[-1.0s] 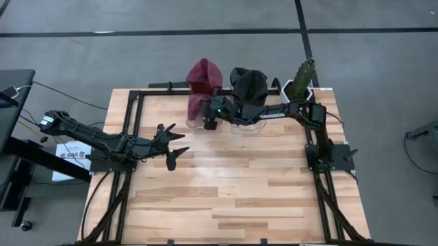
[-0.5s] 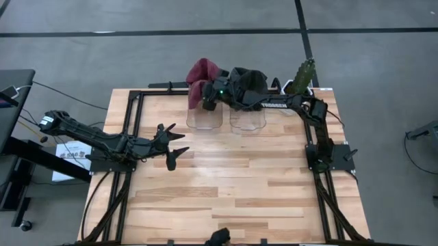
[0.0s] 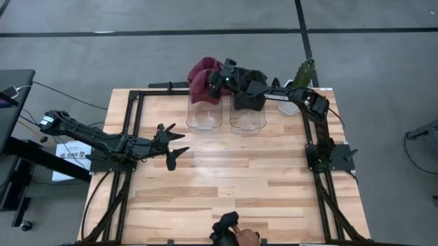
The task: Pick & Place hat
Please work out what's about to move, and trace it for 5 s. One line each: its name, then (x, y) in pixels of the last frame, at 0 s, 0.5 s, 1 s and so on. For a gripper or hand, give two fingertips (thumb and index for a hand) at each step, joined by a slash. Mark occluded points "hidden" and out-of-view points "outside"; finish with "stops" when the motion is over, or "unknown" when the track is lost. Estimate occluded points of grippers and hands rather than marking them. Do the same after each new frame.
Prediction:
human hand: (236, 236)/(233, 226) (241, 227)/(237, 218) (245, 219)/(242, 209) outside outside outside outside outside outside outside outside
robot's left gripper: (185, 136)/(189, 147) (185, 136)/(189, 147) (185, 133)/(189, 144) (186, 133)/(191, 144) (186, 133)/(191, 144) (188, 144)/(189, 156) (183, 146)/(184, 157) (182, 148)/(183, 159) (182, 148)/(183, 159) (182, 148)/(183, 159) (176, 133)/(177, 142)
robot's right gripper: (212, 73)/(212, 73) (215, 63)/(215, 63) (219, 59)/(219, 59) (221, 46)/(221, 46) (219, 52)/(219, 52) (247, 103)/(247, 103) (274, 137)/(274, 137) (274, 144)/(274, 144) stops

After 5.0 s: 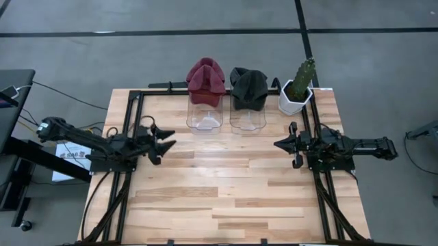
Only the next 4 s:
robot's left gripper: (176, 133)/(177, 142) (171, 126)/(171, 135) stops

